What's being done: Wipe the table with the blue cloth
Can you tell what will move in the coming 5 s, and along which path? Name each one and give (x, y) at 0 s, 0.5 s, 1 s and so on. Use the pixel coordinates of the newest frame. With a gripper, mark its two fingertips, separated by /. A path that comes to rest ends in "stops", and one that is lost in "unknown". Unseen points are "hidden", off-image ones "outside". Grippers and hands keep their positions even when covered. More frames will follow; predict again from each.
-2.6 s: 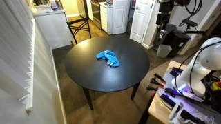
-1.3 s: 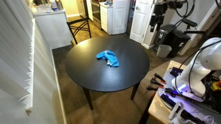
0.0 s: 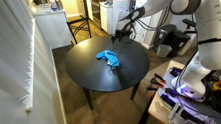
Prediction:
blue cloth: (108, 58) (108, 58) (108, 58) (108, 58) (108, 58) (108, 58) (107, 59) (105, 59) (99, 66) (98, 68) (105, 60)
gripper: (119, 41)/(113, 43) (119, 42)/(113, 44) (118, 45)/(112, 47) (116, 52)/(110, 55) (115, 53)/(109, 56) (113, 55)/(110, 57) (111, 55)/(110, 56) (109, 56)/(108, 57) (100, 64)/(100, 64) (98, 67)/(98, 68) (106, 58)/(105, 58)

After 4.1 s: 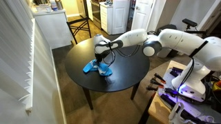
blue cloth: (98, 68) (98, 68) (106, 59) (115, 48) (120, 46) (113, 50) (106, 54) (100, 61) (107, 60) (112, 59) (113, 58)
gripper: (100, 65)/(99, 66) (99, 66)/(98, 67) (107, 56)/(106, 57) (118, 47)/(117, 47) (124, 46)/(123, 46) (120, 48)/(119, 48) (109, 53)/(108, 54) (101, 59)/(100, 60) (109, 58)/(108, 59) (117, 56)/(116, 56) (117, 54)/(115, 56)

